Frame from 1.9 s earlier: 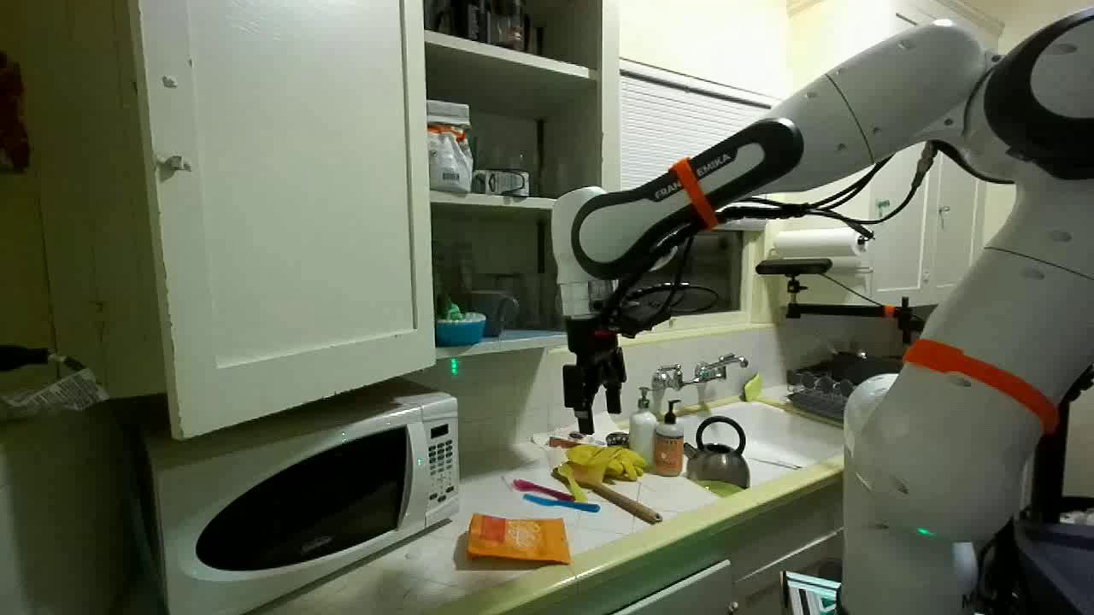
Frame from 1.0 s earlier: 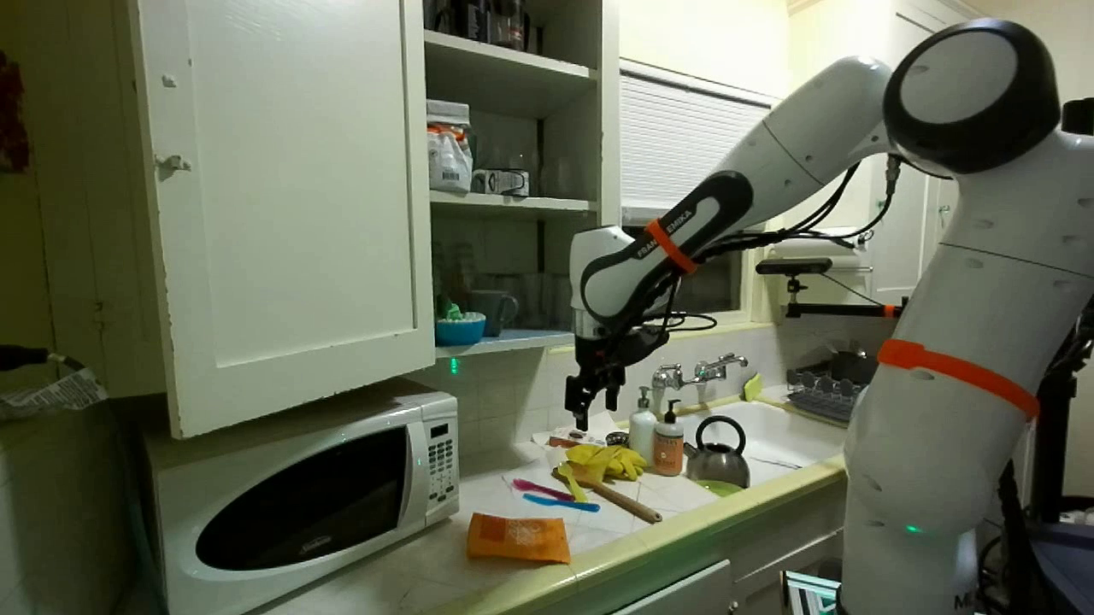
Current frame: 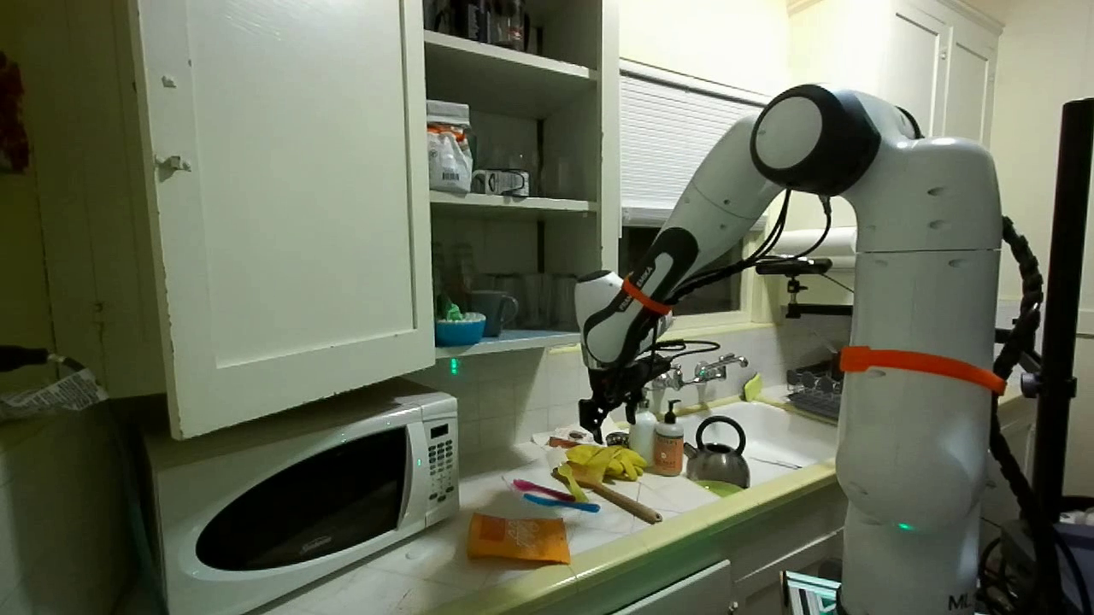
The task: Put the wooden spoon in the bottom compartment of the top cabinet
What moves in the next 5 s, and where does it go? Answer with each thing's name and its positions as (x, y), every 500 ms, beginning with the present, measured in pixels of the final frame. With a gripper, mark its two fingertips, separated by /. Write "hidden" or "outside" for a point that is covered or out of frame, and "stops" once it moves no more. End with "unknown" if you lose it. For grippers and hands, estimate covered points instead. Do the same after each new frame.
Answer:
wooden spoon: (603, 492) (603, 492) (603, 492) (603, 492) (603, 492) (603, 492) (604, 487) (612, 472) (624, 453) (631, 447) (628, 413)
gripper: (629, 424)/(600, 442) (629, 463)/(599, 476) (627, 470)/(599, 483) (624, 469)/(596, 483) (617, 489)/(593, 501) (608, 491)/(600, 496) (607, 493)/(600, 497) (613, 473)/(606, 478) (626, 458)/(620, 464) (633, 461)/(630, 468) (628, 416)/(628, 423)

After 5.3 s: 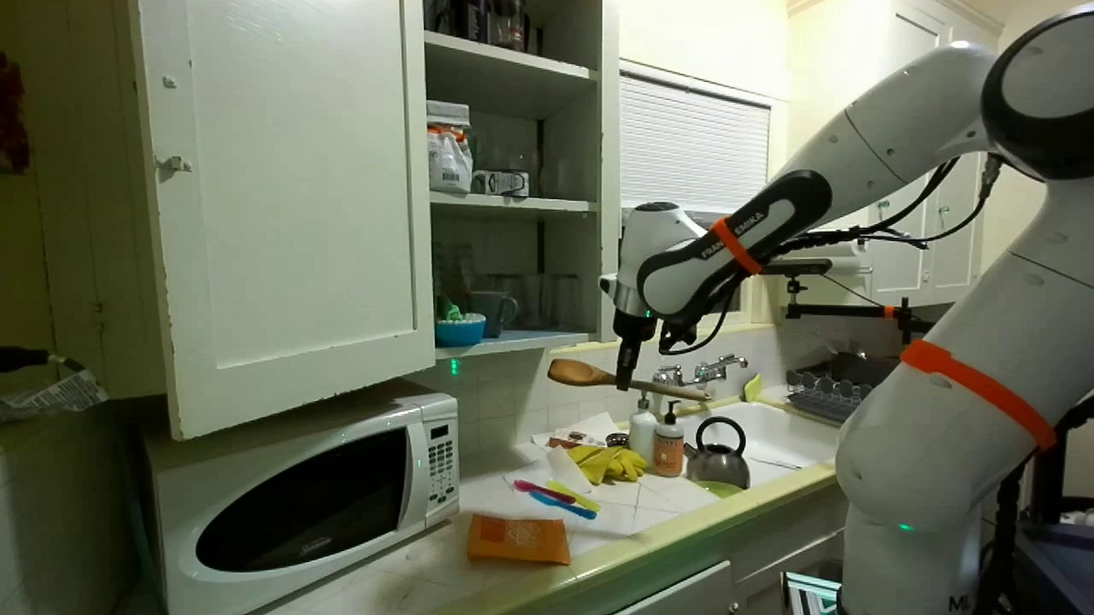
wooden spoon: (622, 381) (622, 376) (616, 363) (596, 321) (581, 278) (575, 263) (557, 254) (536, 256) (515, 265) (499, 268) (483, 272)
gripper: (623, 384)/(622, 392) (626, 377)/(624, 384) (617, 367)/(614, 374) (598, 327)/(595, 334) (583, 269)/(580, 277) (578, 262)/(575, 270) (563, 247)/(562, 257) (534, 253)/(532, 263) (518, 263)/(516, 273) (501, 264)/(499, 274) (484, 266)/(483, 276)

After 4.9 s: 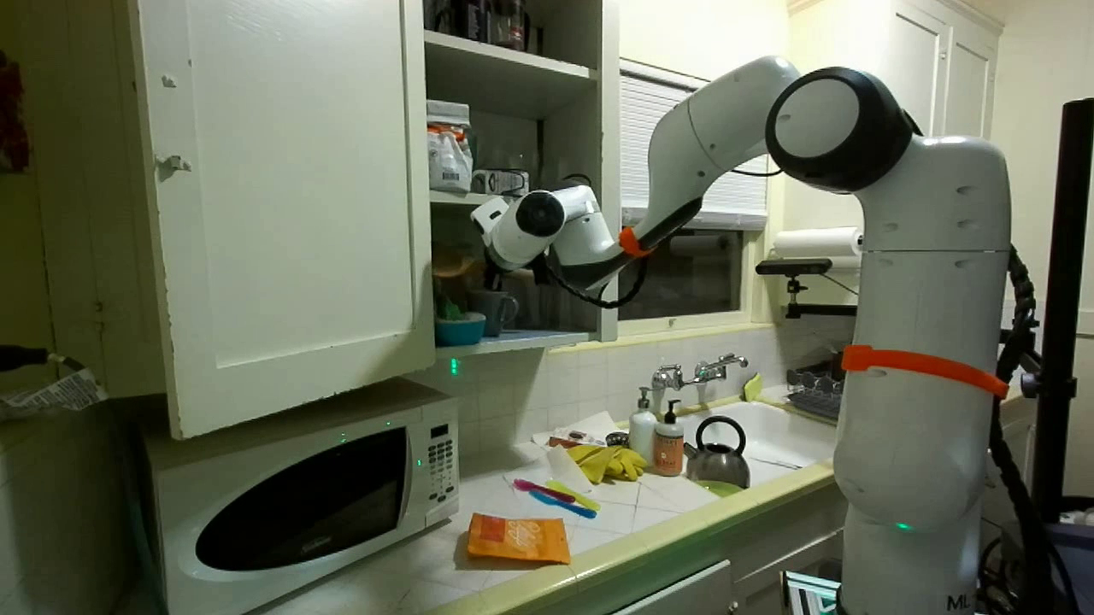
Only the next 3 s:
wooden spoon: (487, 270) (473, 277) (467, 285) stops
gripper: (489, 265)/(487, 275) (474, 267)/(473, 277) (469, 258)/(466, 279) (471, 244)/(465, 282) (480, 243)/(466, 278) (513, 247)/(493, 279) (553, 290)/(535, 317)

